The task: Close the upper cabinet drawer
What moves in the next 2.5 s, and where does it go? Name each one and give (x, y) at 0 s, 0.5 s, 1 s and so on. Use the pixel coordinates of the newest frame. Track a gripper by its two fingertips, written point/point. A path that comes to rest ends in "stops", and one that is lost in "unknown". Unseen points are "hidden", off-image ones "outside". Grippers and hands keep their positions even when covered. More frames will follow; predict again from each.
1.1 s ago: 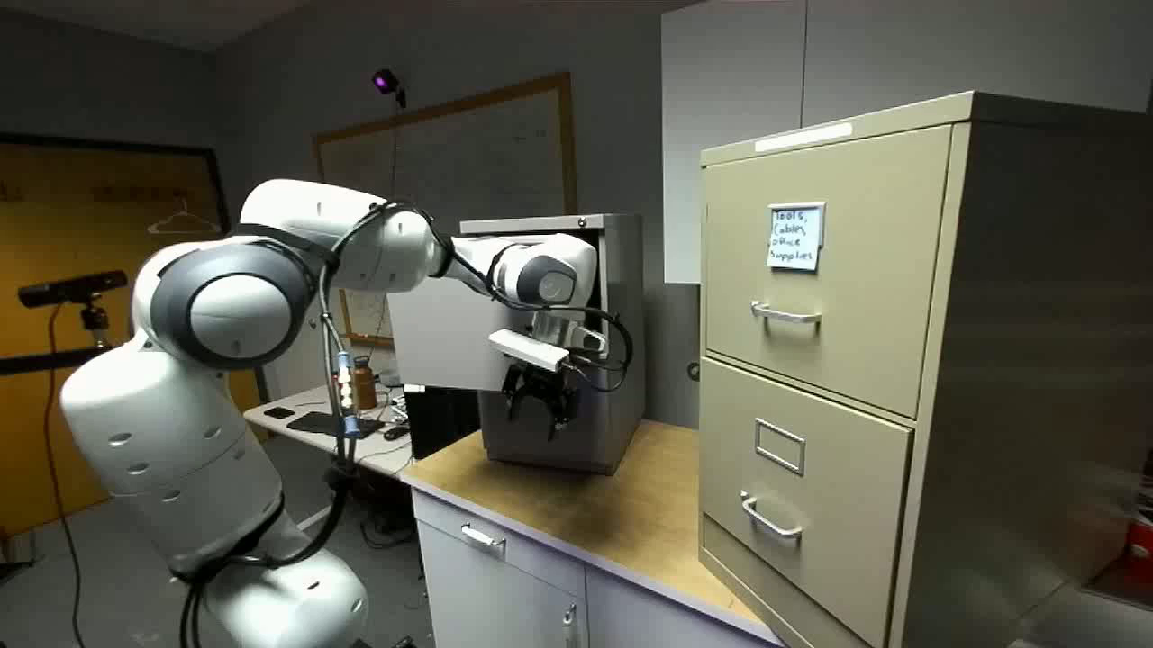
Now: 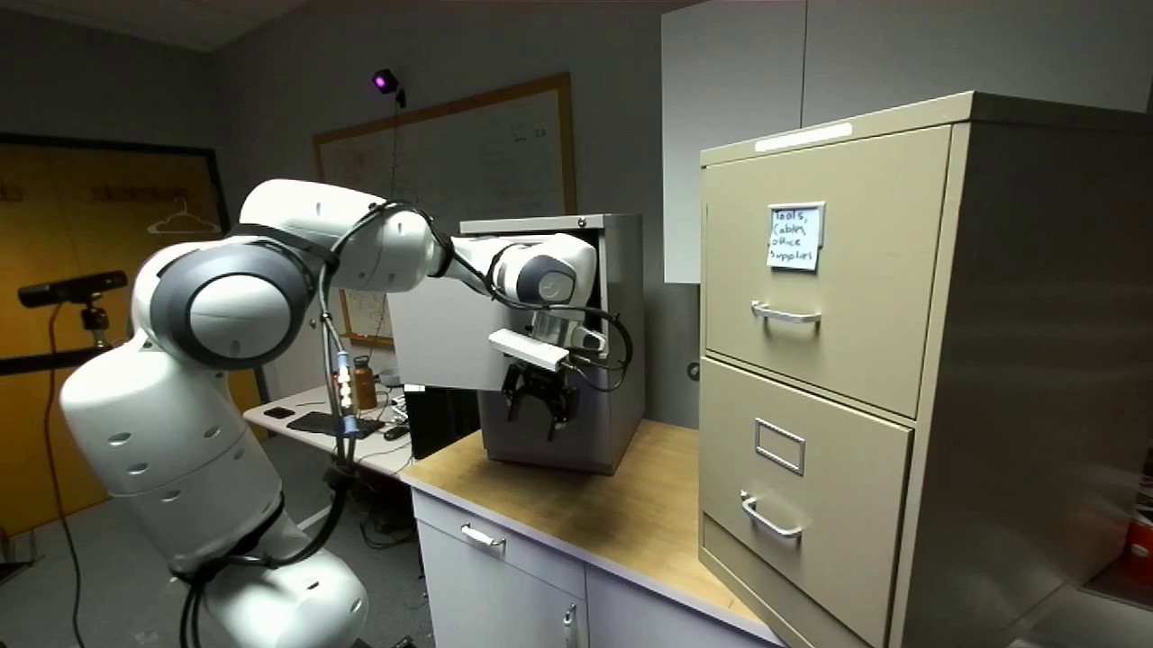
gray cabinet drawer: (488, 315) (488, 315) (488, 315) (493, 313) (507, 307) (521, 301)
robot gripper: (510, 419)/(551, 439) (501, 396)/(541, 412) (499, 349)/(519, 355) (521, 321)/(529, 321) (537, 310)/(544, 311) (548, 298)/(555, 301)

